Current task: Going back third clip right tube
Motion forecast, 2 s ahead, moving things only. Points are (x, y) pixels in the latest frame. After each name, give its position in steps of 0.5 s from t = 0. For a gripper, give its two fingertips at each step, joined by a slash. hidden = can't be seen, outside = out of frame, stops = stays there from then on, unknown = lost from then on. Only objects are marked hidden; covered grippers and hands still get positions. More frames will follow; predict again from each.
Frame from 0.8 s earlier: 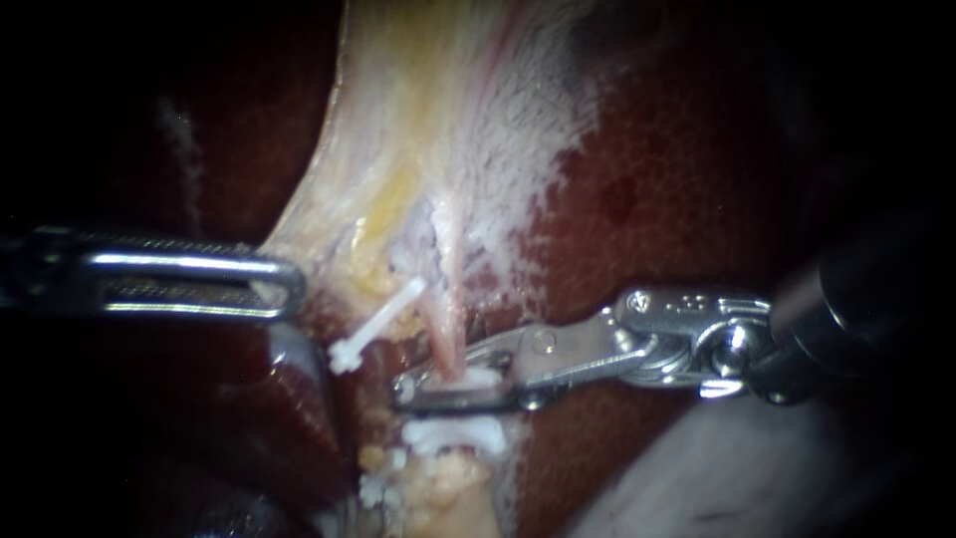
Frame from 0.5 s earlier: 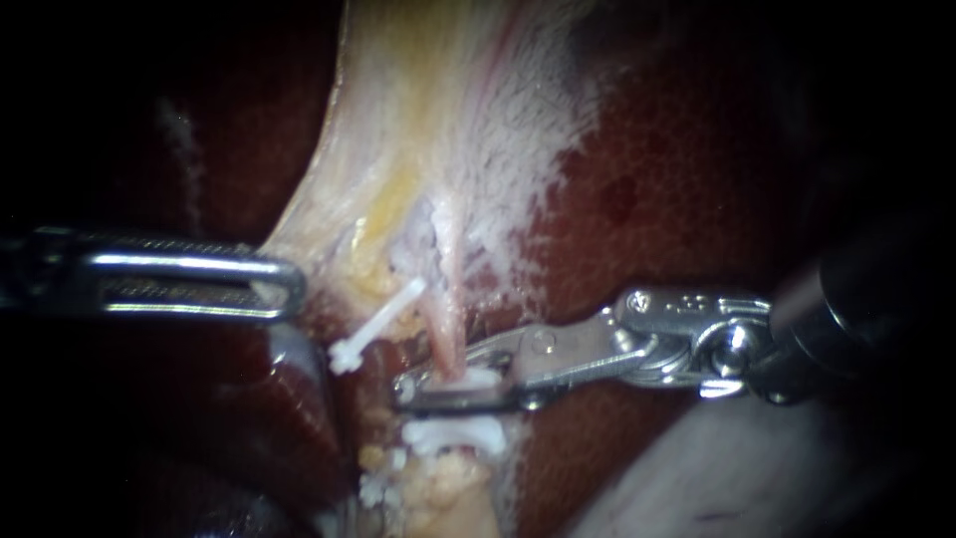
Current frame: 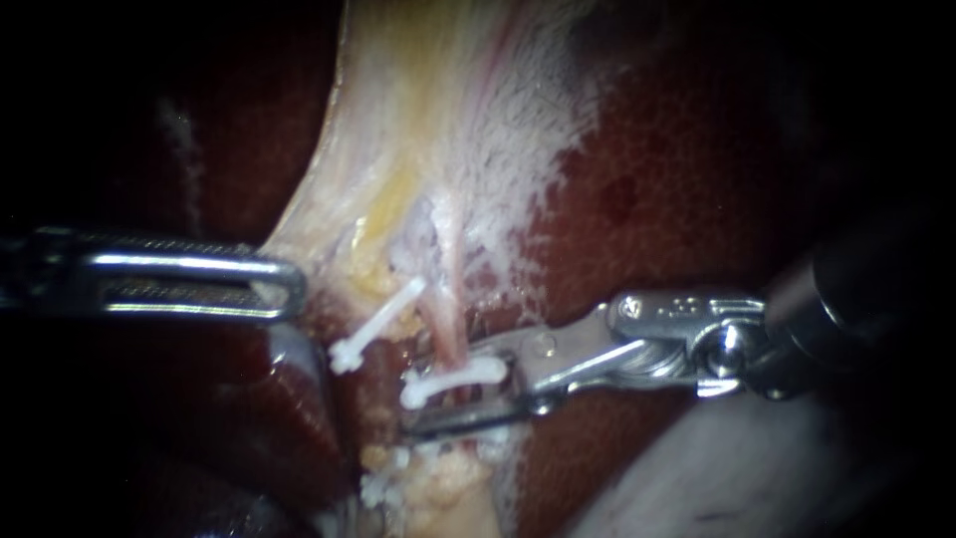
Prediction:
white surgical clip: (453, 380) (451, 372) (455, 367) (459, 363) (462, 359)
left gripper: (299, 272)/(299, 302) (299, 272)/(299, 302) (316, 275)/(316, 302) (333, 277)/(334, 303) (347, 279)/(348, 303)
right gripper: (406, 375)/(402, 433) (426, 348)/(441, 442) (480, 318)/(491, 417) (535, 288)/(542, 392) (578, 265)/(583, 372)

